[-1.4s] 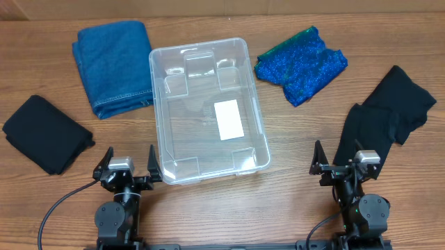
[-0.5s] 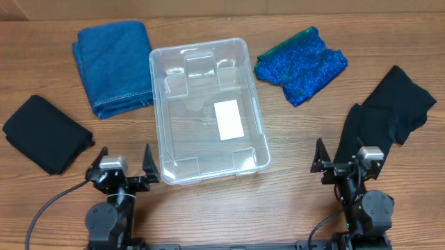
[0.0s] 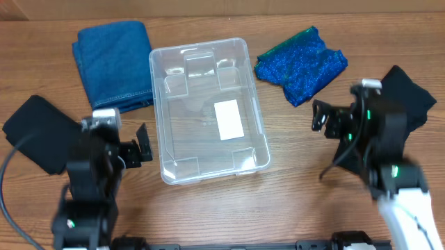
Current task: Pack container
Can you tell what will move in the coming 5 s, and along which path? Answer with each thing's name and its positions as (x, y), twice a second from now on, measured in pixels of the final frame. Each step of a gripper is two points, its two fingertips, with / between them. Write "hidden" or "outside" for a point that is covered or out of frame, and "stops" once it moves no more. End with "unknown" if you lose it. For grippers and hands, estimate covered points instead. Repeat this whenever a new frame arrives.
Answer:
blue sequin garment: (300, 66) (300, 66) (300, 66) (294, 65) (306, 62) (235, 86) (209, 100) (210, 103) (210, 103) (214, 103) (217, 102)
robot's left gripper: (102, 131)/(143, 126) (99, 108)/(142, 105) (105, 107)/(147, 103) (106, 107)/(148, 103) (103, 108)/(145, 103) (60, 136)/(95, 111) (62, 136)/(96, 110) (83, 110)/(86, 108) (147, 94)/(147, 94) (132, 89)/(159, 82) (95, 80)/(131, 66)
robot's right gripper: (315, 102)/(351, 105) (316, 47)/(345, 59) (314, 69)/(335, 88) (306, 75)/(312, 82) (321, 48)/(321, 49) (232, 75)/(233, 74) (202, 90)/(225, 71) (313, 64)/(330, 65) (335, 86)/(349, 91) (330, 77)/(364, 91) (384, 123)/(409, 151)

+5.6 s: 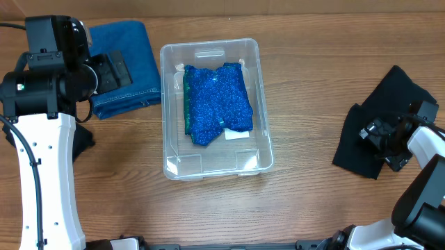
folded black cloth: (366, 140) (326, 92) (254, 110) (218, 132) stops
folded black cloth: (396, 105) (396, 105) (396, 105) (396, 105) (396, 105) (396, 105) (389, 100) (360, 75) (289, 73) (244, 122) (222, 144)
robot's left gripper: (85, 82)/(125, 66) (81, 90)/(122, 75) (80, 92)/(121, 76) (80, 92)/(121, 76) (80, 92)/(121, 76) (80, 92)/(121, 76) (80, 92)/(121, 76) (81, 95)/(122, 79) stops
robot's right gripper: (364, 135)/(385, 157) (358, 99)/(359, 99) (231, 125)/(231, 124) (219, 133)/(228, 114) (285, 63)/(326, 57) (413, 94)/(434, 121) (401, 110)/(410, 122) (388, 61)/(389, 62) (231, 124)/(231, 123) (232, 144)/(232, 143) (249, 86)/(281, 63)

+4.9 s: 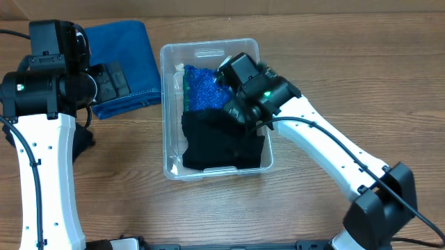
folded black cloth: (47, 134) (47, 134) (47, 134) (51, 133) (99, 85) (187, 54) (228, 76) (226, 80) (226, 83) stops
robot's left gripper: (81, 95)/(122, 80) (14, 138)/(42, 103) (17, 172)/(31, 139) (37, 159)/(51, 132) (54, 116)/(55, 115) (202, 56)/(204, 56) (213, 84)/(240, 82) (215, 42)/(215, 42) (224, 76)/(224, 76) (183, 51)/(220, 55) (65, 80)/(91, 59)
robot's right gripper: (241, 101)/(266, 74) (323, 70)/(364, 71) (317, 71)/(356, 73) (317, 72)/(356, 74) (317, 73)/(356, 75) (317, 75)/(356, 76) stops

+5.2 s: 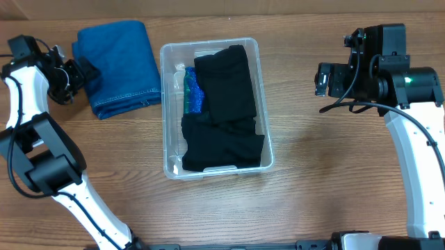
folded blue jeans: (116, 69) (119, 67) (188, 51) (238, 84) (228, 102) (214, 116) stops
robot's left gripper: (77, 89)/(98, 69) (102, 79)/(103, 79) (137, 16)/(138, 16) (251, 68)/(253, 68) (175, 85)/(215, 86) (220, 73)/(226, 74) (178, 53)/(217, 57) (81, 66)/(127, 55) (87, 180)/(130, 168) (89, 186)/(132, 174) (89, 186)/(132, 174)
robot's right gripper: (317, 79)/(356, 81) (317, 79)/(356, 81) (317, 82)/(356, 84) (317, 82)/(356, 84) (317, 82)/(356, 84) (317, 82)/(356, 84) (315, 71)/(354, 72) (321, 84)/(361, 84) (324, 136)/(363, 139) (325, 127)/(366, 121) (307, 146)/(342, 137)

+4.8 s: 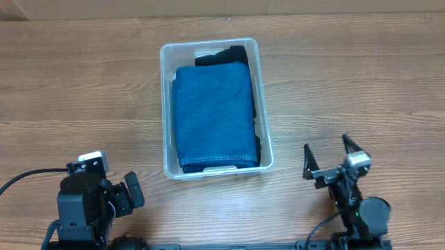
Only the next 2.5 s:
robot's left gripper: (89, 186)/(132, 174) (89, 186)/(132, 174) (90, 167)/(133, 158) (110, 149)/(148, 146) stops

